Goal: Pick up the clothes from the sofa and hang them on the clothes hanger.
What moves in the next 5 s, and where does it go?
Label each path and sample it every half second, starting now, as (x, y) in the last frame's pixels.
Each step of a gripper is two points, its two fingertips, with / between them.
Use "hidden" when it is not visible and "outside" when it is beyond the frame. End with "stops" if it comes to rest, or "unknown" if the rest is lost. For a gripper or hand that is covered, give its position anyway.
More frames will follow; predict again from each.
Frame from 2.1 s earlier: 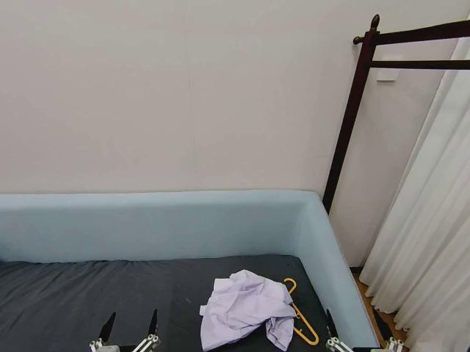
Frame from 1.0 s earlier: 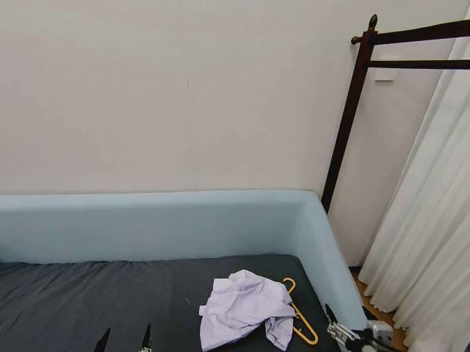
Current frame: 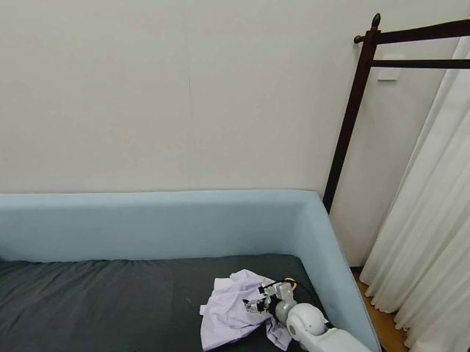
lavender shirt: (246, 308) (246, 308) (246, 308) (239, 295) (218, 232) (219, 205) (224, 206) (230, 215) (224, 274) (222, 303) (225, 308)
robot's left gripper: outside outside/(129, 351) outside/(127, 351) outside/(128, 347) outside/(128, 341) outside/(128, 339) outside/(126, 341) outside/(123, 340) outside/(120, 348) outside/(123, 351) outside
robot's right gripper: (266, 291)/(246, 298) (264, 297)/(251, 303) (258, 301)/(255, 302) (253, 268)/(252, 268) (222, 155)/(222, 155) (220, 119)/(220, 119) (226, 139)/(226, 139) (235, 152)/(235, 152) (222, 286)/(222, 286) outside outside

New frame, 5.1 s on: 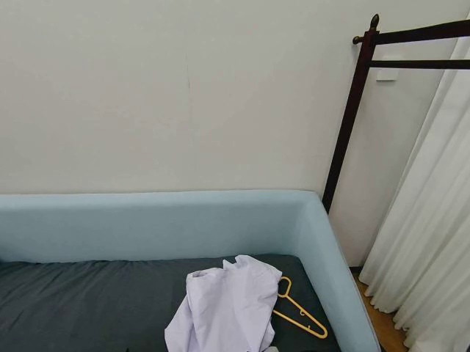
lavender shirt: (225, 309) (225, 309) (225, 309) (225, 309) (225, 306) (223, 299) (218, 257) (206, 225) (194, 292) (208, 301) (215, 296)
robot's right gripper: outside (269, 279)/(248, 284) (256, 293)/(236, 301) (248, 297)/(239, 302) (247, 298)/(247, 298) (244, 263)/(244, 263) (235, 185)/(235, 185) (190, 152)/(190, 152) (246, 282)/(246, 282) (258, 262)/(258, 262) (243, 244)/(242, 244)

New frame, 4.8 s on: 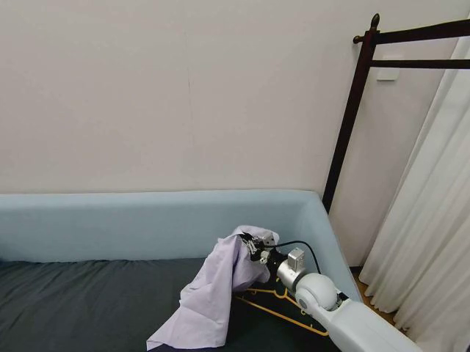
lavender shirt: (214, 292) (216, 303) (217, 305) (217, 305) (217, 305) (217, 304) (218, 303) (219, 300) (217, 295) (215, 290) (226, 302)
robot's right gripper: (242, 233)/(242, 233) (273, 277)/(272, 278) (285, 282)/(272, 288) (246, 295)/(224, 304) (247, 296)/(227, 302) (244, 297)/(236, 300) (246, 290)/(246, 290) (231, 233)/(231, 233) (183, 146)/(183, 146) (236, 192)/(236, 192) (272, 287)/(272, 287)

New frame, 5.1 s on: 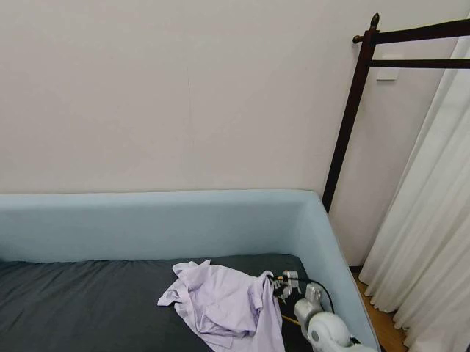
lavender shirt: (228, 305) (234, 302) (234, 302) (234, 302) (234, 302) (234, 302) (234, 302) (232, 302) (221, 302) (214, 304) (215, 306)
robot's right gripper: (271, 279)/(271, 279) (281, 267)/(279, 267) (296, 265)/(282, 267) (255, 315)/(236, 336) (252, 312)/(236, 334) (248, 312)/(239, 328) (244, 323)/(242, 327) (239, 322)/(239, 322) (222, 326)/(222, 326) (246, 312)/(243, 315) (266, 303)/(253, 313)

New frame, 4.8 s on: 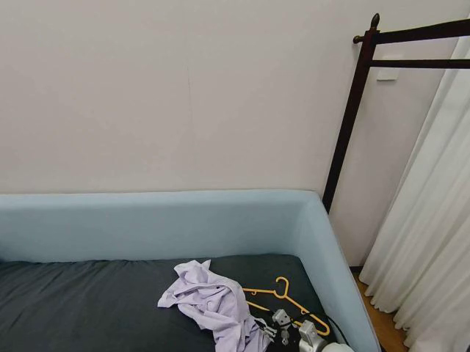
lavender shirt: (216, 306) (214, 306) (214, 306) (214, 306) (216, 306) (220, 306) (224, 305) stops
robot's left gripper: outside outside outside outside outside (121, 312)/(151, 316) (159, 302)/(179, 318) (174, 294)/(194, 307) (177, 291)/(195, 302) (184, 290)/(195, 297) (187, 291)/(188, 291)
robot's right gripper: (264, 311)/(257, 319) (252, 301)/(230, 309) (252, 304)/(232, 310) (245, 311)/(236, 314) (244, 306)/(244, 306) (254, 290)/(254, 290) (257, 283)/(257, 283) stops

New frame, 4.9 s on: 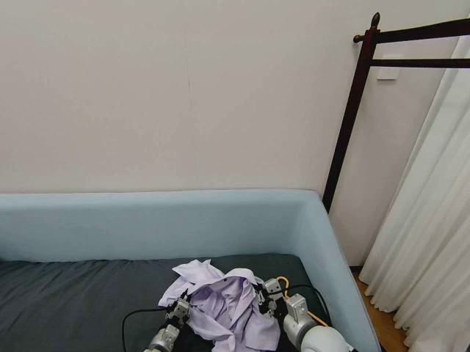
lavender shirt: (224, 305) (230, 297) (227, 268) (222, 234) (210, 209) (192, 227) (200, 265) (212, 301) (216, 303) (217, 307) (218, 309)
robot's left gripper: (187, 291)/(189, 293) (178, 268)/(178, 268) (176, 206)/(176, 206) (159, 149)/(159, 149) (137, 144)/(137, 144) (104, 149)/(104, 149) (132, 179)/(132, 179) (159, 232)/(159, 232) (161, 241)/(161, 241) (167, 249)/(168, 249) (173, 251)/(173, 251)
robot's right gripper: (254, 283)/(254, 283) (264, 265)/(264, 265) (273, 206)/(273, 206) (275, 143)/(275, 143) (270, 140)/(270, 140) (266, 148)/(266, 148) (257, 181)/(257, 182) (251, 242)/(251, 242) (248, 249)/(248, 249) (249, 262)/(243, 265) (296, 276)/(279, 285)

